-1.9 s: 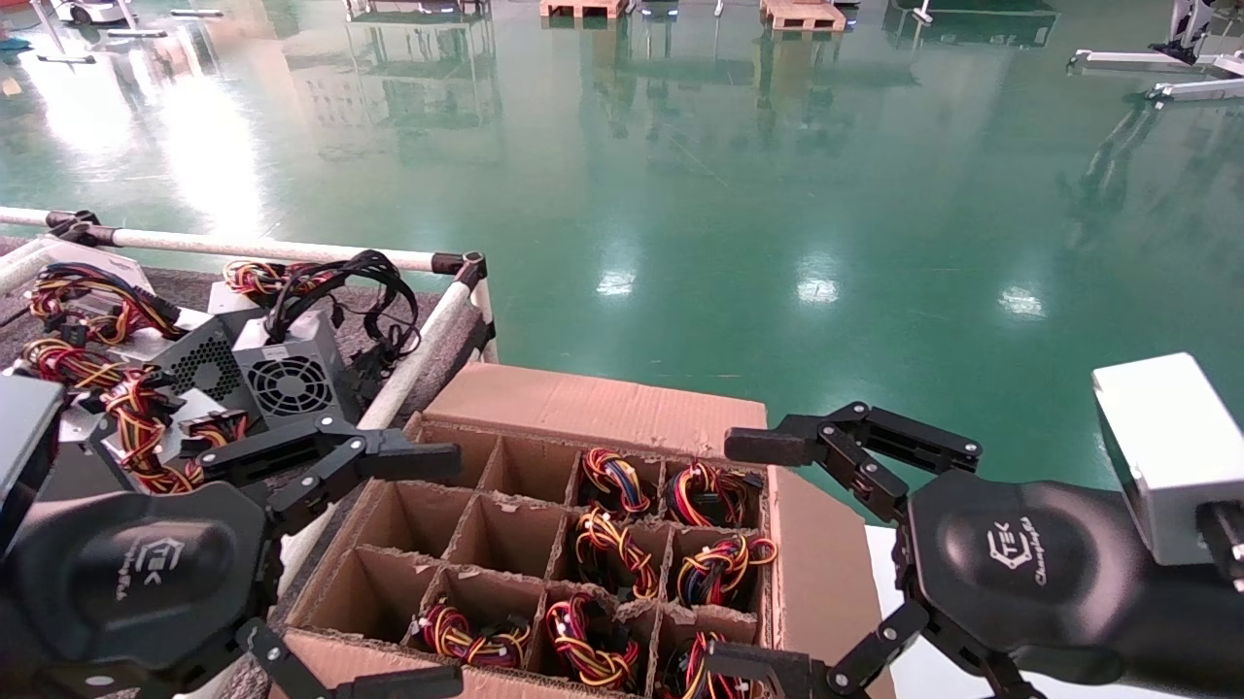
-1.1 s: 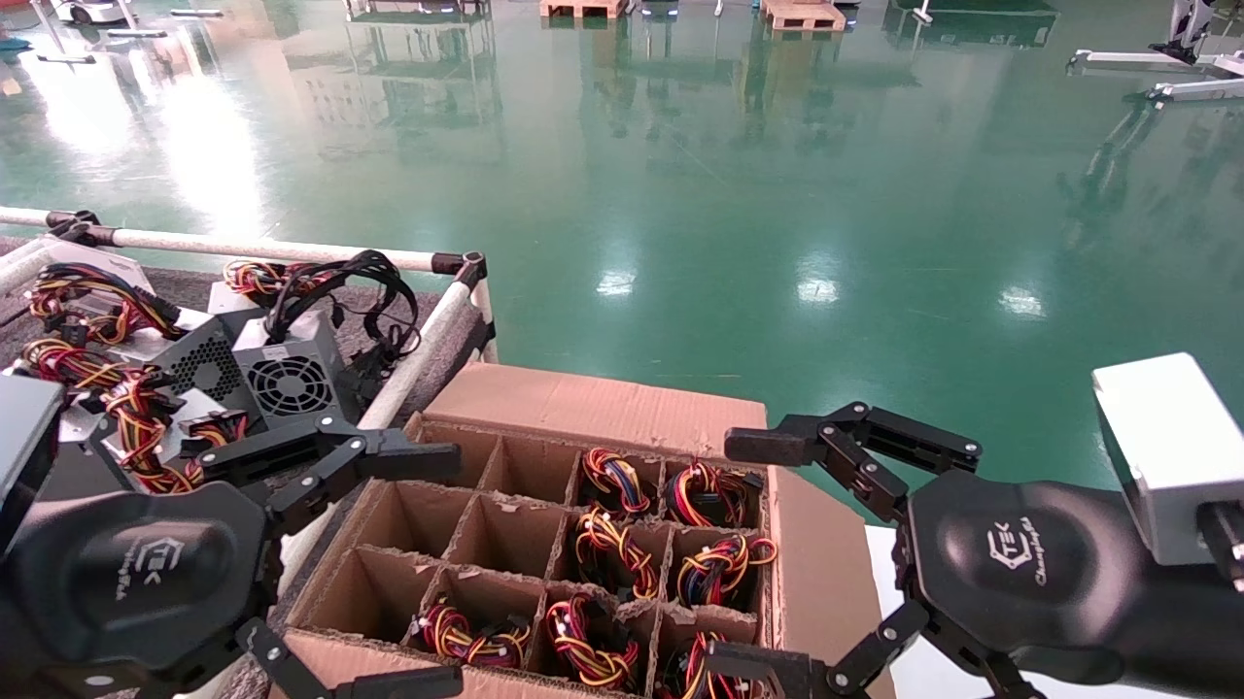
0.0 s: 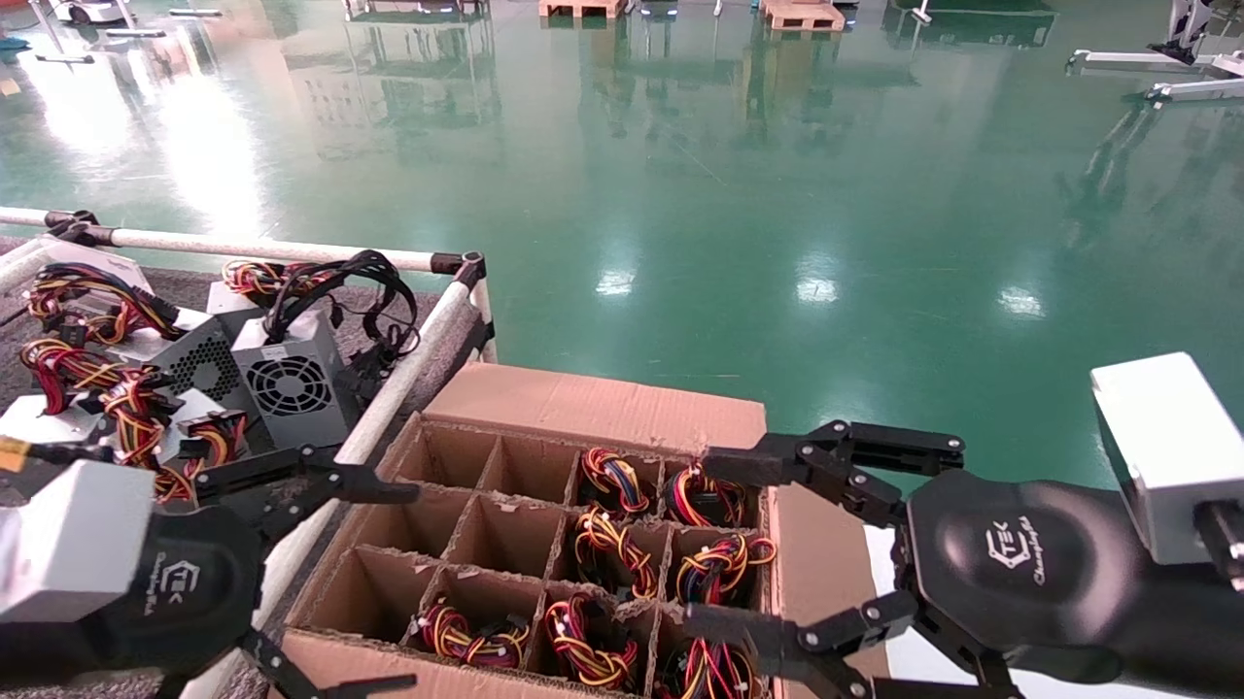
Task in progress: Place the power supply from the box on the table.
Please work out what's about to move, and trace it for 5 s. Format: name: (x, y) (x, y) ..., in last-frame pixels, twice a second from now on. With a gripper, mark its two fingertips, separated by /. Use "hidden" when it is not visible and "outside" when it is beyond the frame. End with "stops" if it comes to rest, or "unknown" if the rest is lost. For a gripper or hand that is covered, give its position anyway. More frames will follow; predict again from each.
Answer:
left gripper: (416, 493)/(414, 682) (402, 476)/(398, 633) (420, 505)/(404, 652) (436, 516)/(417, 659) (444, 511)/(426, 649) (451, 501)/(435, 639) (458, 507)/(439, 645) (462, 520)/(441, 659) (473, 528)/(450, 668) (482, 529)/(458, 668) (485, 522)/(460, 661)
right gripper: (704, 462)/(684, 619) (688, 501)/(676, 569) (684, 524)/(680, 542) stops

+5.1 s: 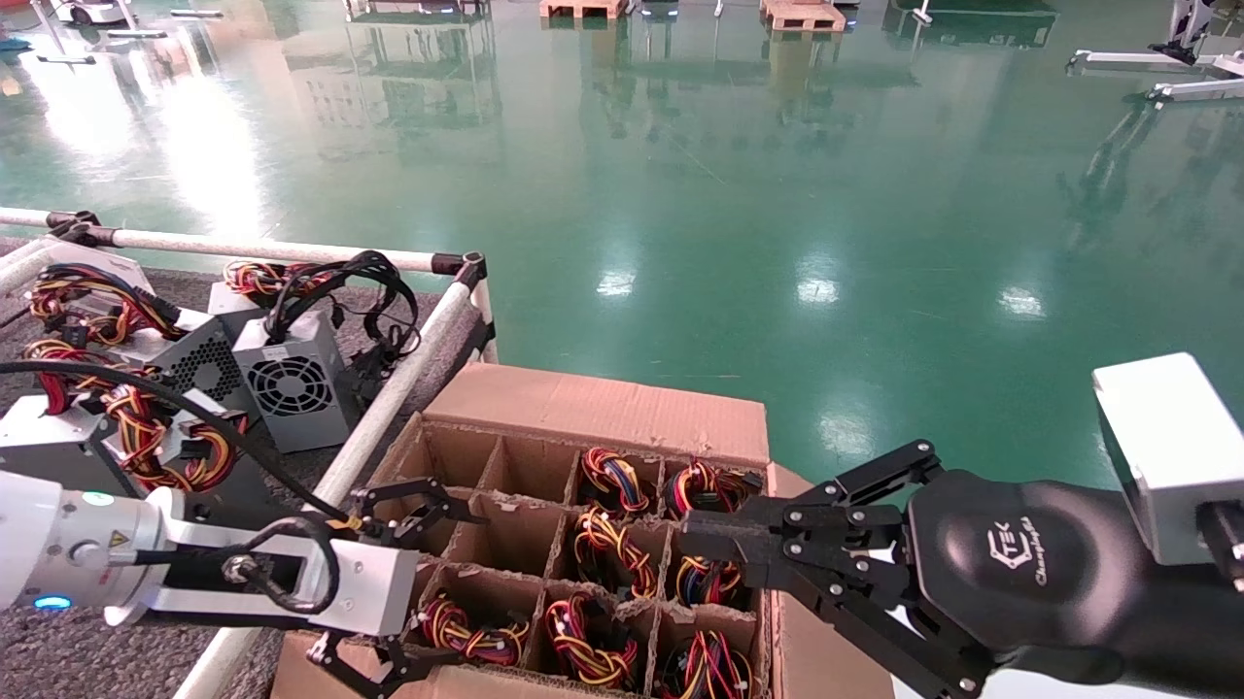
grey power supply with coloured cables: (476, 647) (476, 647) (476, 641) (482, 629) (486, 623) (484, 621) (478, 610) (470, 596) (468, 573) (448, 467) (393, 290)
left gripper: (486, 520)/(461, 660) (486, 520)/(461, 658) (480, 536)/(455, 656) (472, 557)/(457, 633) (463, 581)/(457, 614) (457, 582)/(451, 612) (457, 546)/(451, 563) (426, 516)/(420, 538) (410, 425)/(404, 460) (385, 202)/(378, 242) (330, 6)/(321, 45)

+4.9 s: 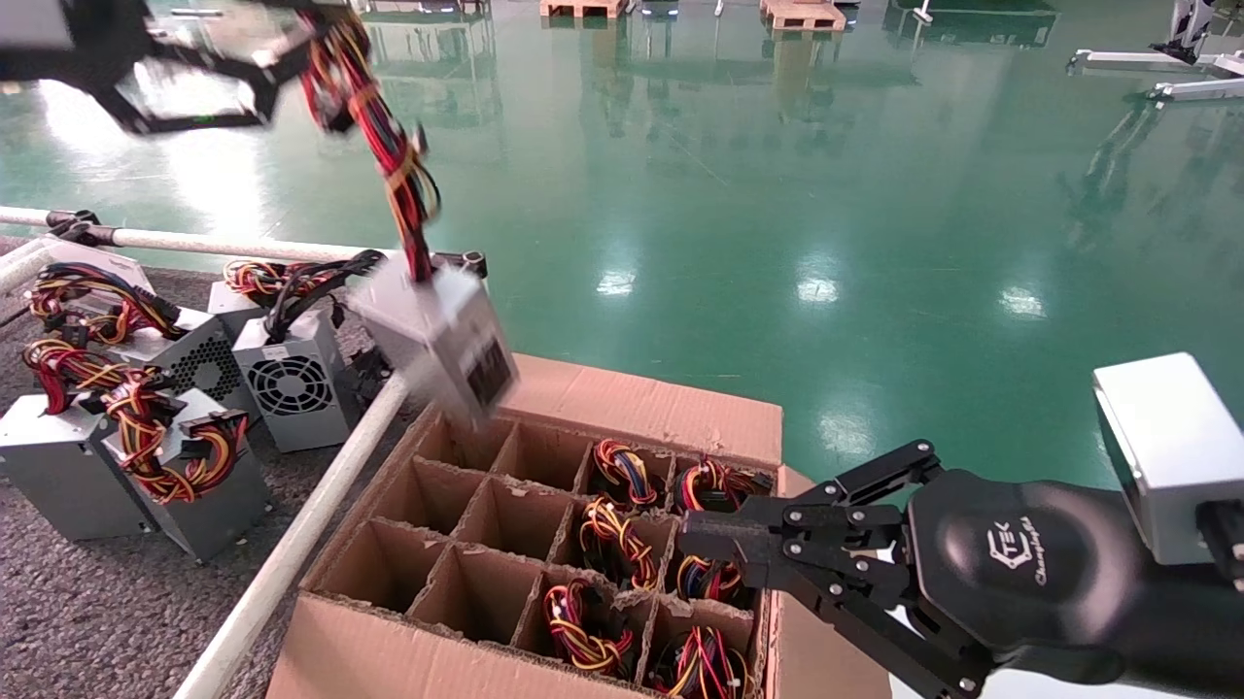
grey power supply with coloured cables: (422, 299) (280, 252) (132, 105) (2, 179) hidden hidden (4, 392) stops

